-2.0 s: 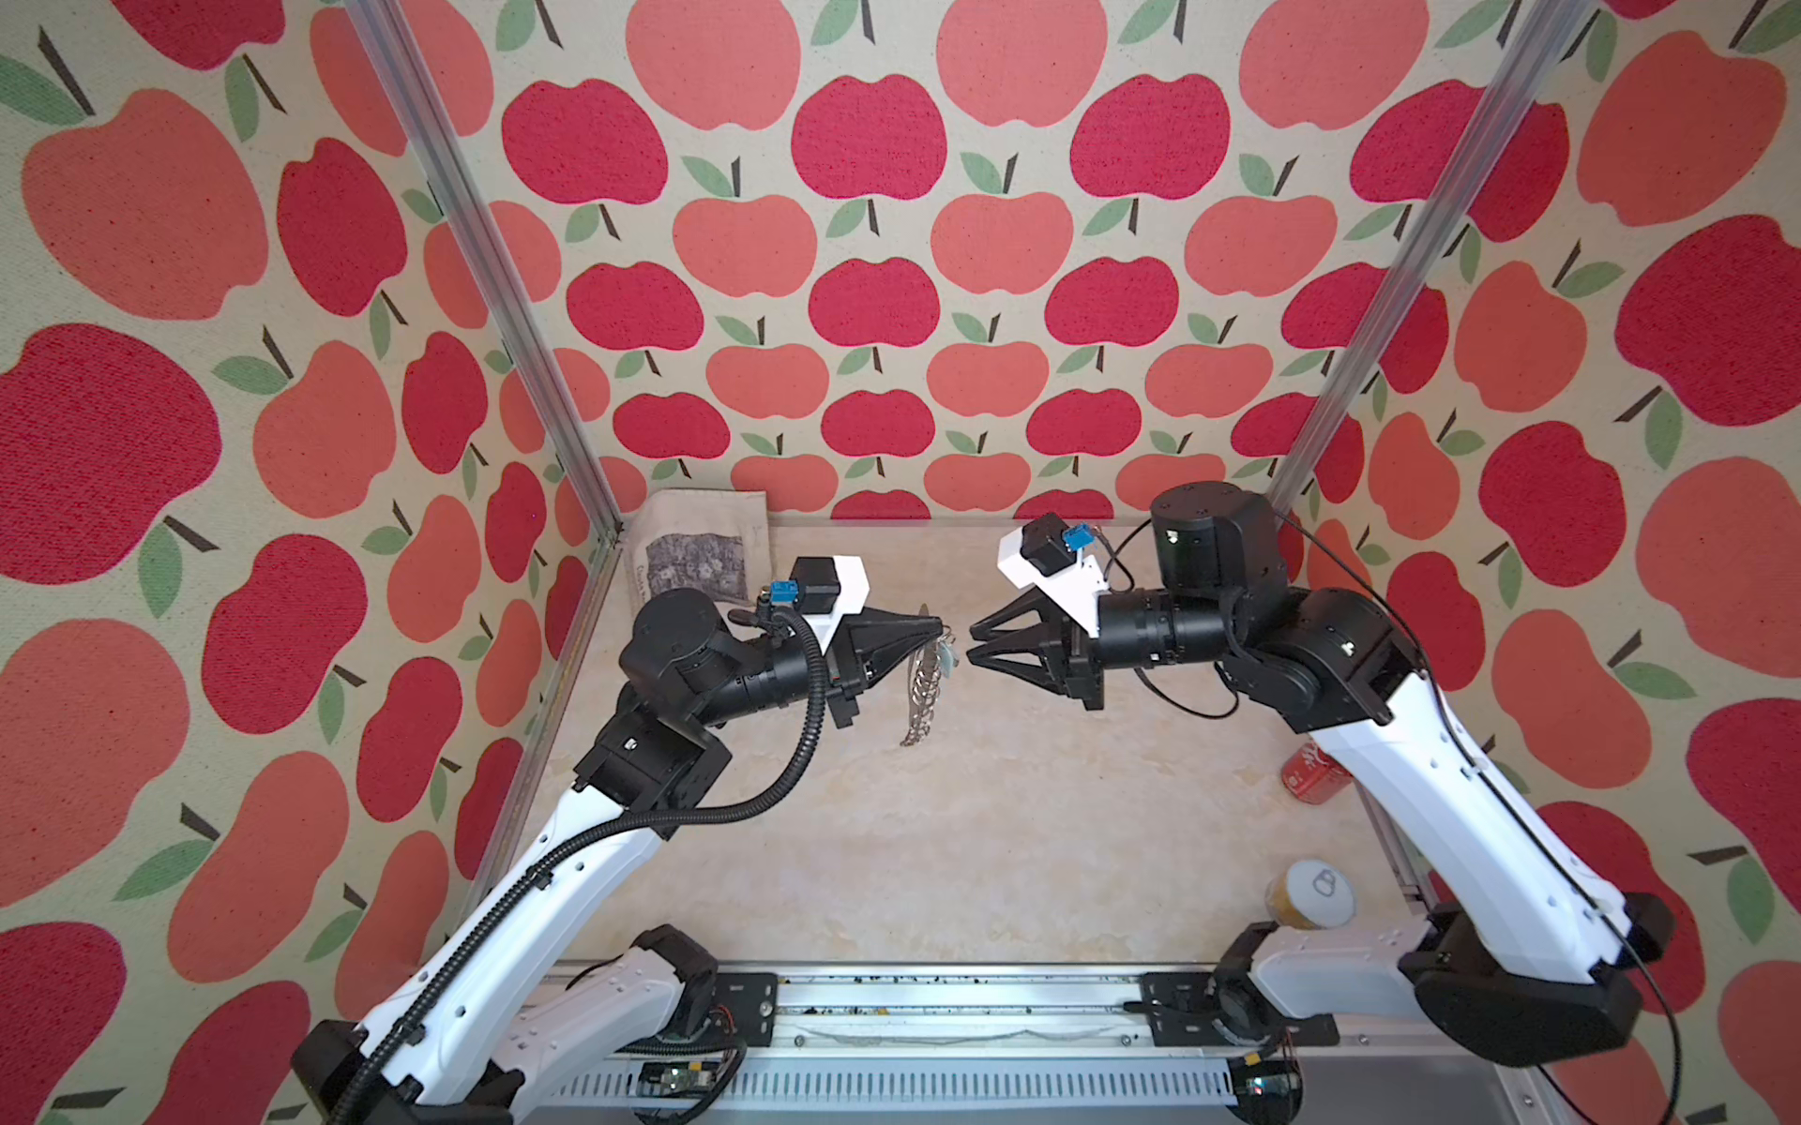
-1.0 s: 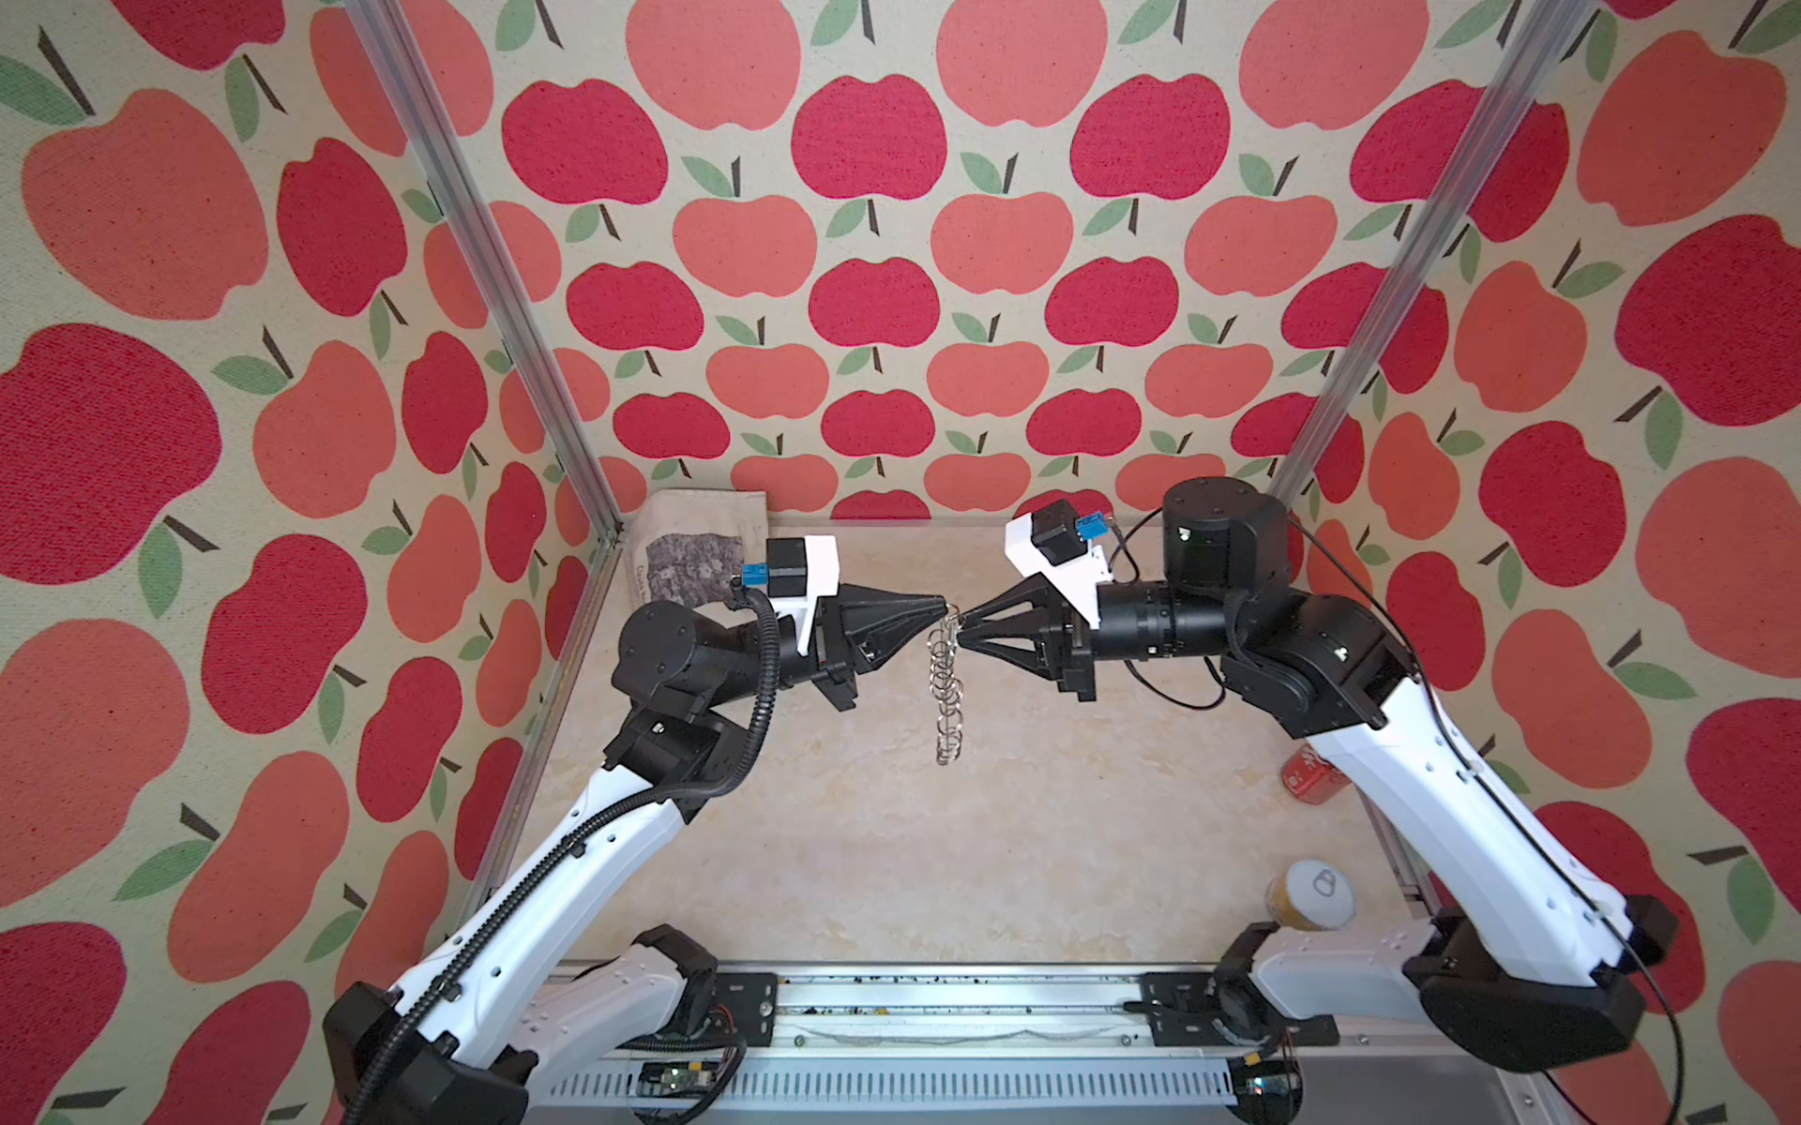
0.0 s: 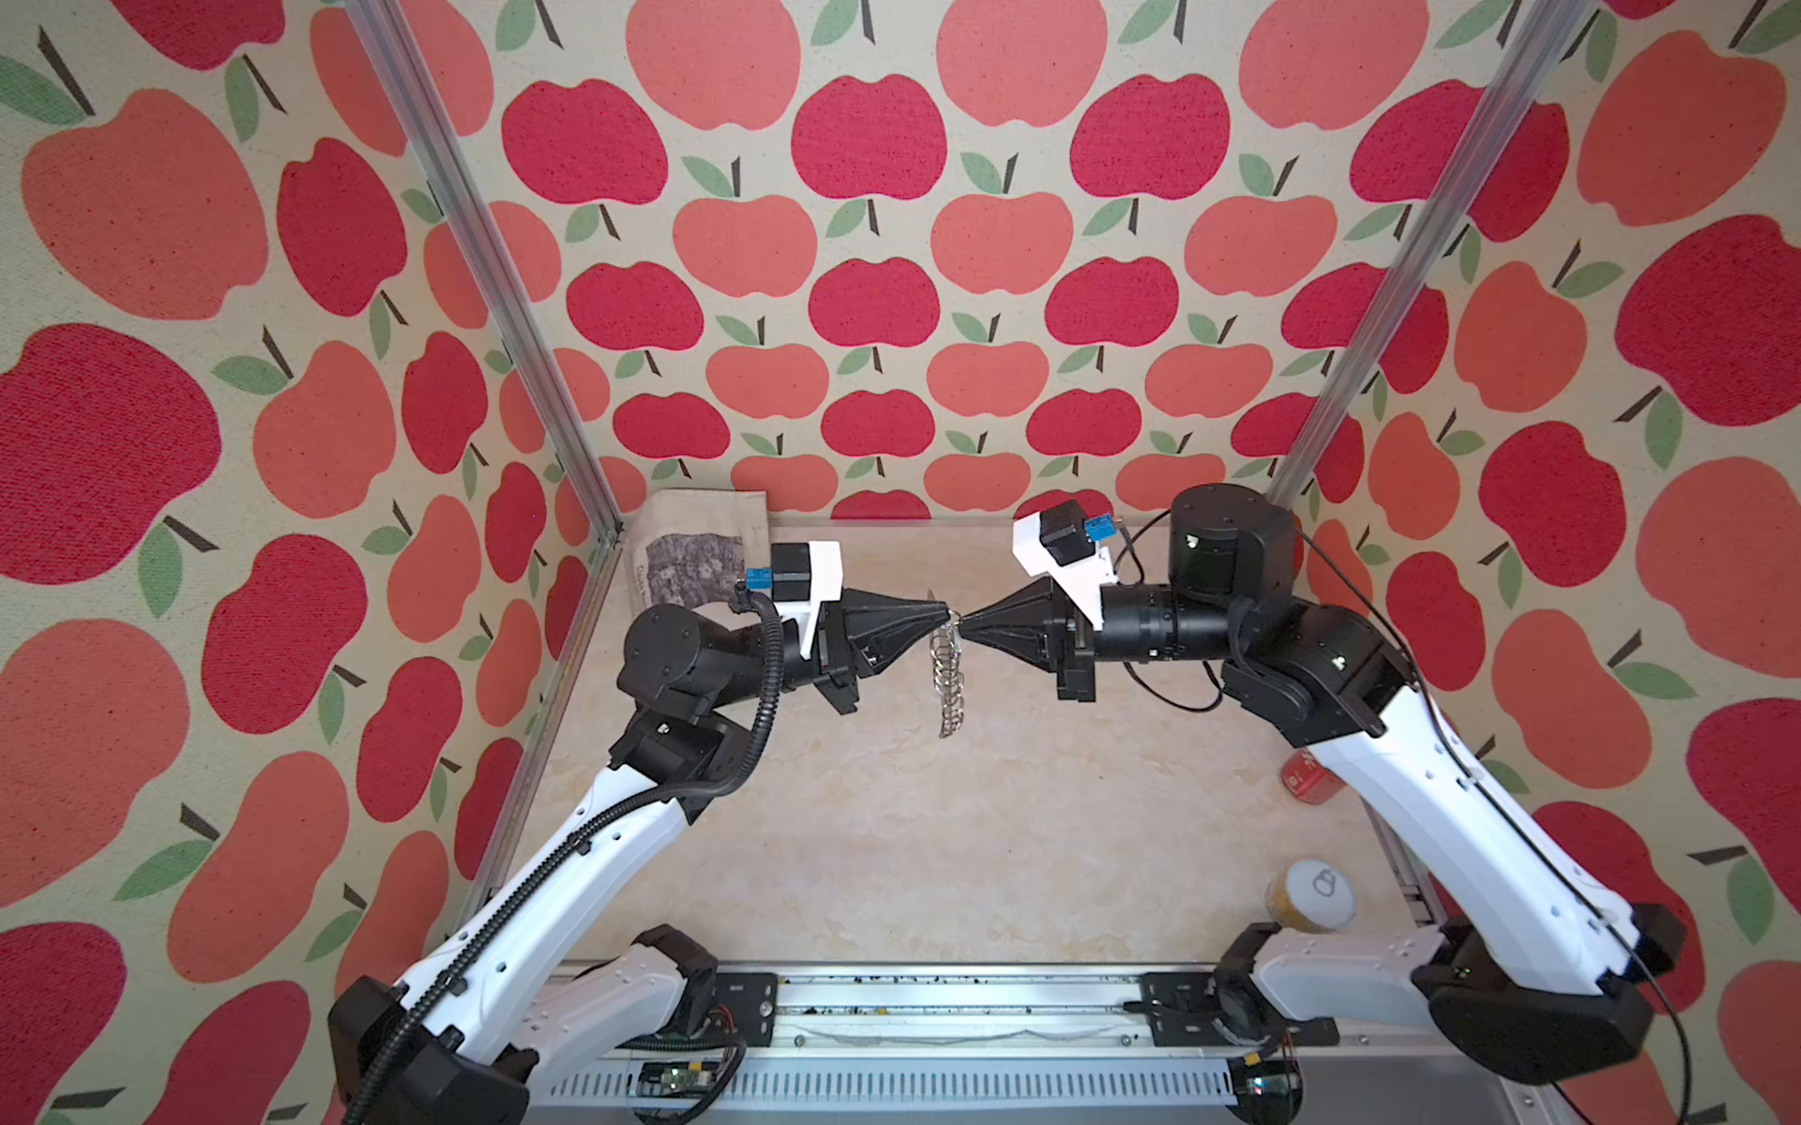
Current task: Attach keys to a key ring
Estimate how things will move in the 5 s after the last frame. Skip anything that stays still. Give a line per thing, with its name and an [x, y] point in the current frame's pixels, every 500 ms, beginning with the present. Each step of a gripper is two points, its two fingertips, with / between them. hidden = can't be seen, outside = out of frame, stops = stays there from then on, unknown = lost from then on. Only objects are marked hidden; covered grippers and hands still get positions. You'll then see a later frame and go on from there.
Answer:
metal key ring holder plate: [948, 675] [926, 664] [894, 651] [895, 665] [908, 667] [933, 664] [942, 656] [927, 663] [939, 664] [962, 695] [956, 712]
key with light blue tag: [954, 630] [941, 626] [927, 612] [921, 618] [931, 619] [937, 619] [937, 616] [935, 616] [958, 619] [980, 658] [968, 675]
robot's left gripper: [944, 608]/[945, 610] [938, 597]/[939, 600] [929, 578]/[929, 580] [927, 581]/[928, 583] [926, 581]/[927, 583] [927, 582]/[927, 585] [928, 584]/[928, 586] [928, 585]/[929, 587] [925, 587]/[932, 619] [926, 594]/[937, 636] [948, 628]/[953, 649]
robot's right gripper: [964, 627]/[964, 627] [951, 620]/[951, 620] [933, 604]/[933, 603] [928, 613]/[929, 604] [950, 620]/[953, 601] [955, 606]/[958, 587] [949, 599]/[951, 586] [944, 599]/[945, 599] [963, 603]/[964, 602] [981, 641]/[981, 640] [965, 653]/[965, 652]

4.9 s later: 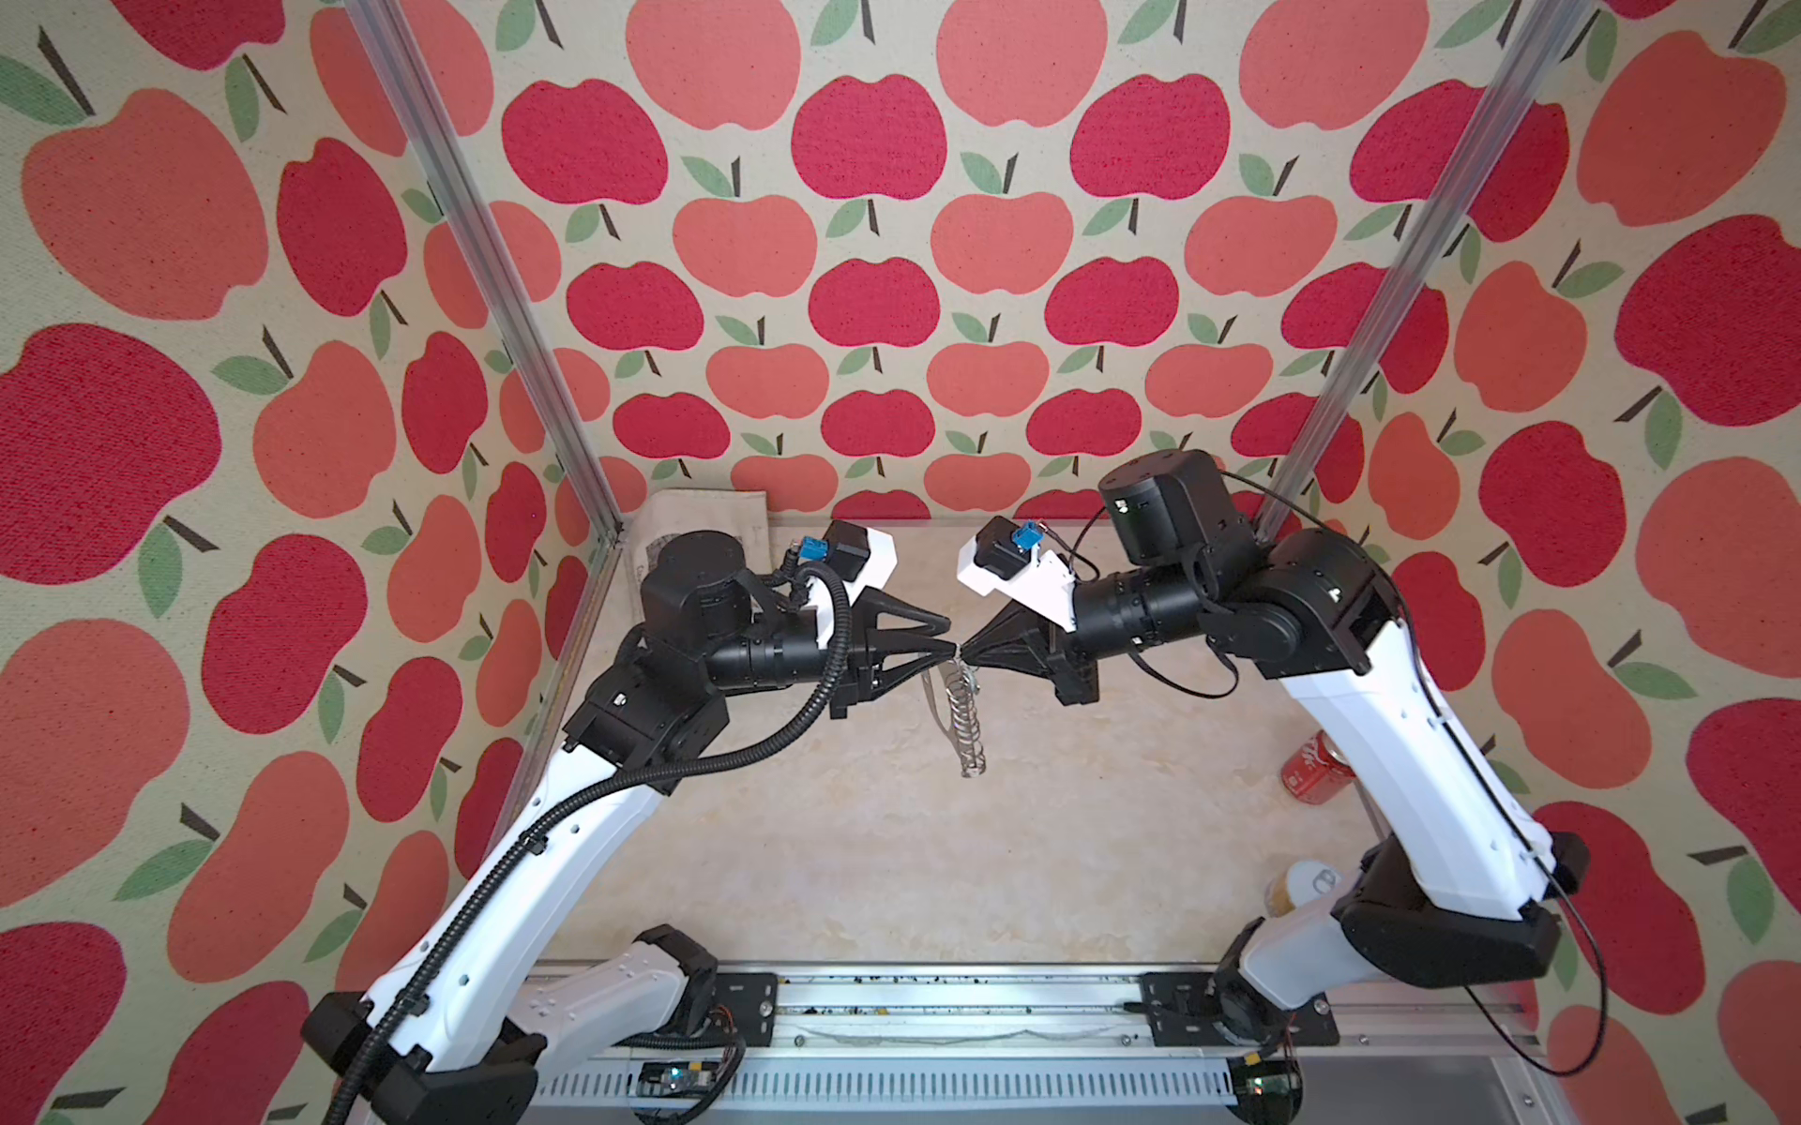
metal key ring holder plate: [957, 714] [954, 700] [954, 698] [943, 687] [934, 697] [933, 684] [932, 672] [920, 669] [889, 678] [951, 664] [940, 678]
key with light blue tag: [968, 675] [965, 672] [965, 672] [955, 658] [948, 646] [950, 640] [951, 634] [943, 641] [931, 647] [954, 641] [946, 636]
robot's left gripper: [947, 625]/[953, 649] [958, 638]/[959, 646] [959, 642]/[959, 644] [939, 628]/[939, 630] [943, 614]/[944, 616] [944, 607]/[945, 610] [944, 605]/[944, 607] [943, 598]/[944, 601] stops
robot's right gripper: [967, 654]/[967, 653] [963, 651]/[963, 650] [962, 652]/[962, 651] [978, 659]/[982, 634] [966, 638]/[969, 614] [964, 633]/[964, 620] [962, 627]/[962, 626] [949, 624]/[949, 624] [938, 621]/[938, 621] [966, 623]/[970, 601] [951, 639]/[953, 615]

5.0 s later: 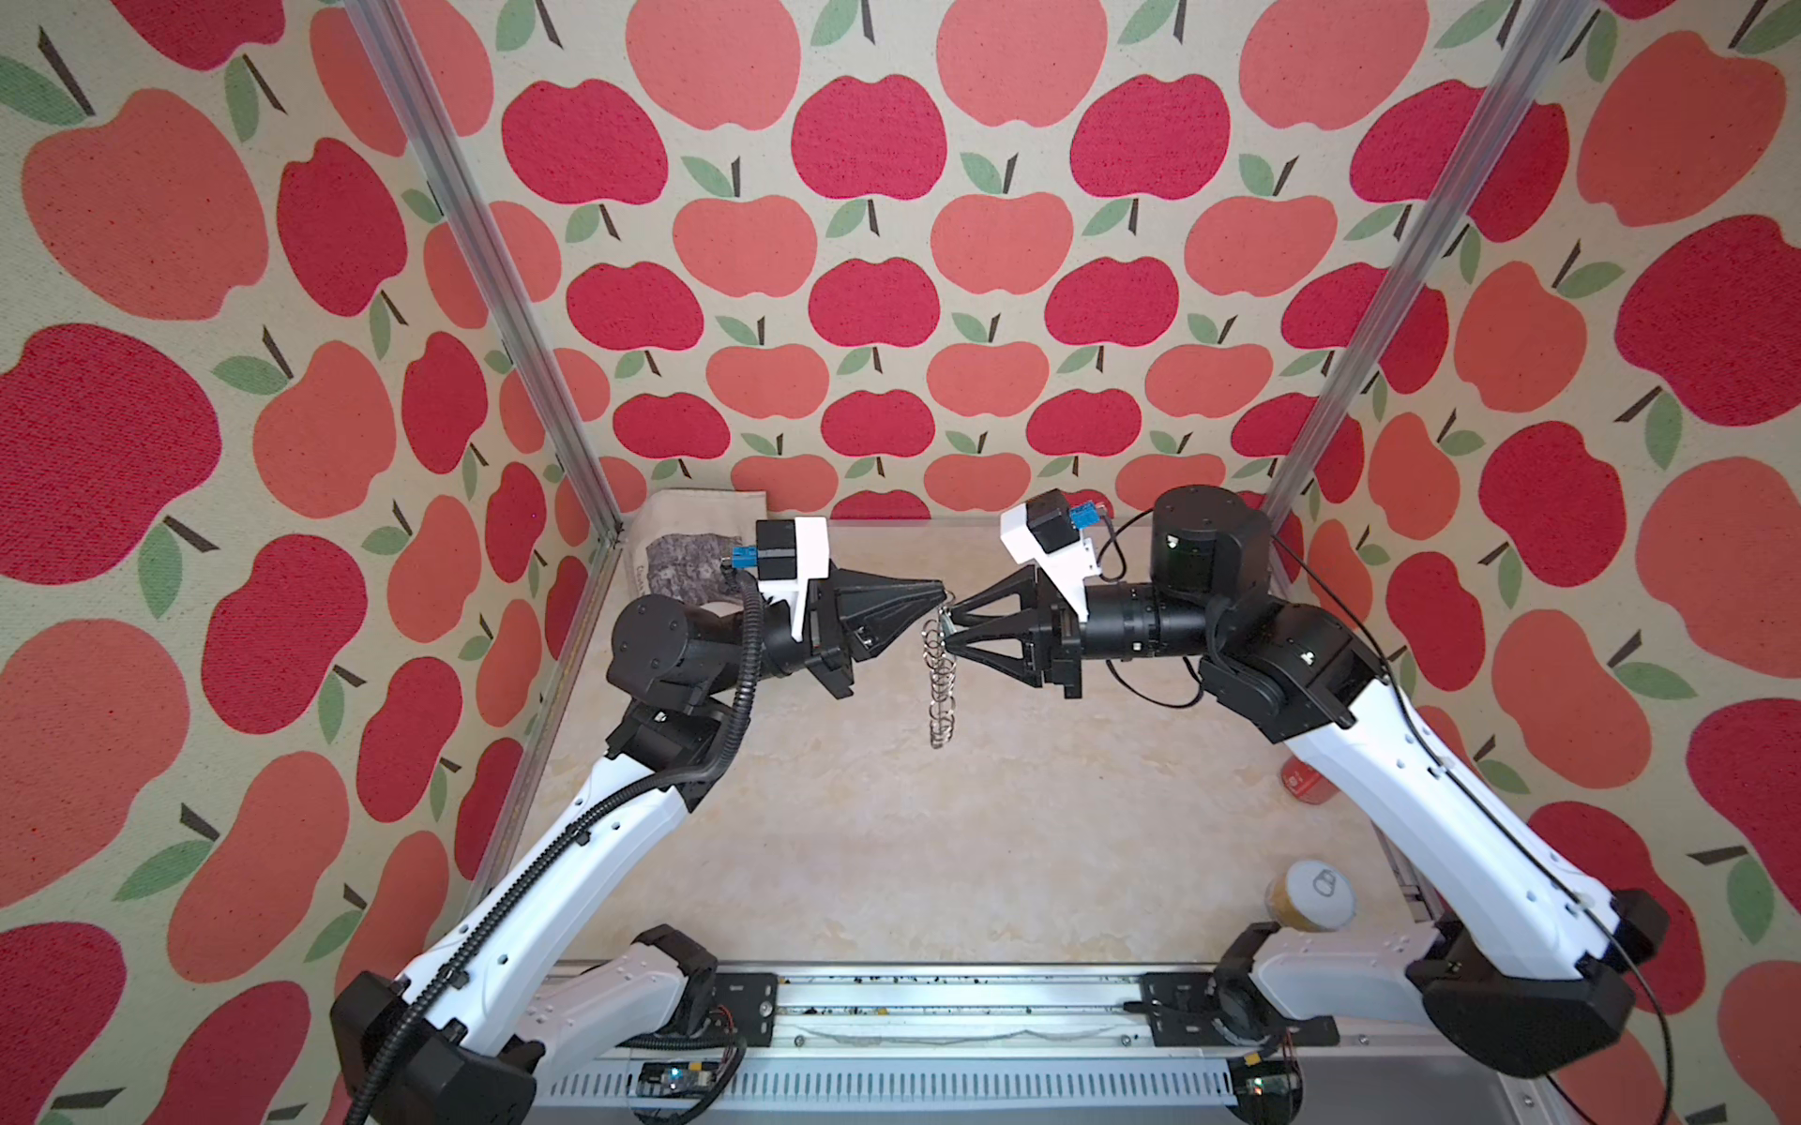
metal key ring holder plate: [940, 678] [931, 672] [920, 672] [929, 659] [913, 669] [925, 681] [940, 658] [937, 683] [927, 683] [950, 664] [963, 633]
key with light blue tag: [946, 636] [943, 633] [945, 628] [954, 618] [948, 627] [950, 616] [957, 602] [965, 599] [950, 599] hidden hidden
robot's left gripper: [941, 588]/[941, 590] [939, 588]/[940, 591] [936, 587]/[937, 589] [933, 586]/[934, 589] [933, 588]/[933, 591] [935, 591]/[936, 594] [938, 597]/[938, 599] [937, 599]/[937, 601] [933, 606]/[934, 608] [907, 597]/[920, 636] [859, 598]/[896, 659]
robot's right gripper: [951, 639]/[953, 615] [949, 627]/[951, 609] [947, 620]/[947, 619] [959, 622]/[959, 619] [951, 636]/[951, 633] [956, 621]/[957, 618] [962, 605]/[963, 603] [976, 602]/[977, 599] [963, 597]/[964, 595] [967, 584]/[968, 581] [970, 567]/[970, 565]

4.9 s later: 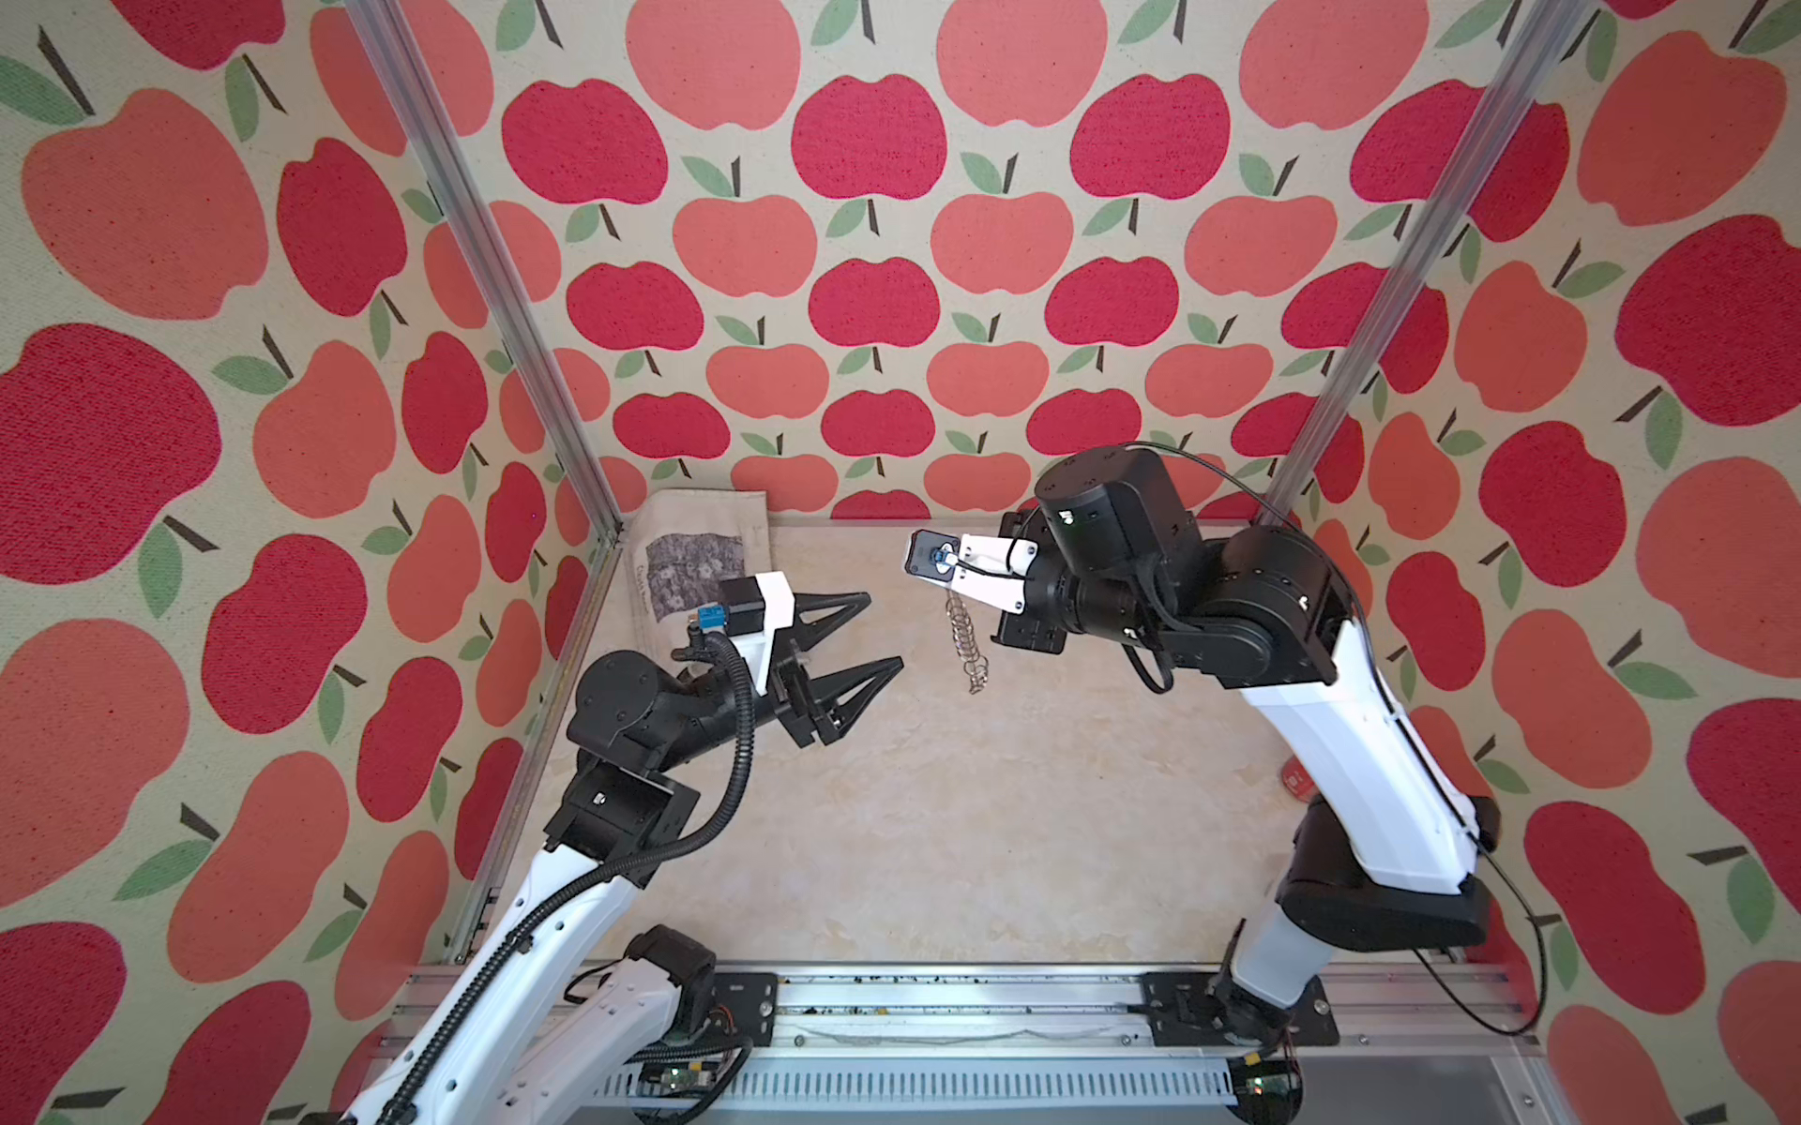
metal key ring holder plate: [965, 633] [957, 633] [895, 673] [886, 713] [918, 740] [931, 748] stops
key with light blue tag: hidden hidden [886, 667] [930, 713] [989, 772] [997, 798] stops
robot's left gripper: [867, 599]/[899, 659] [805, 601]/[865, 647] [763, 617]/[832, 651] [759, 620]/[830, 653] [766, 620]/[835, 652] [770, 621]/[838, 650] [762, 633]/[832, 648] [730, 668]/[798, 668] [676, 679]/[745, 672] stops
robot's right gripper: [971, 569]/[972, 566] [965, 577]/[966, 575] [907, 628]/[908, 627] [926, 712]/[927, 711] [974, 764]/[975, 763] [1018, 788]/[1038, 777] [1021, 737]/[1059, 722] [1072, 681]/[1134, 667] [1129, 657]/[1198, 648] [1140, 666]/[1207, 659] [1137, 679]/[1204, 673]

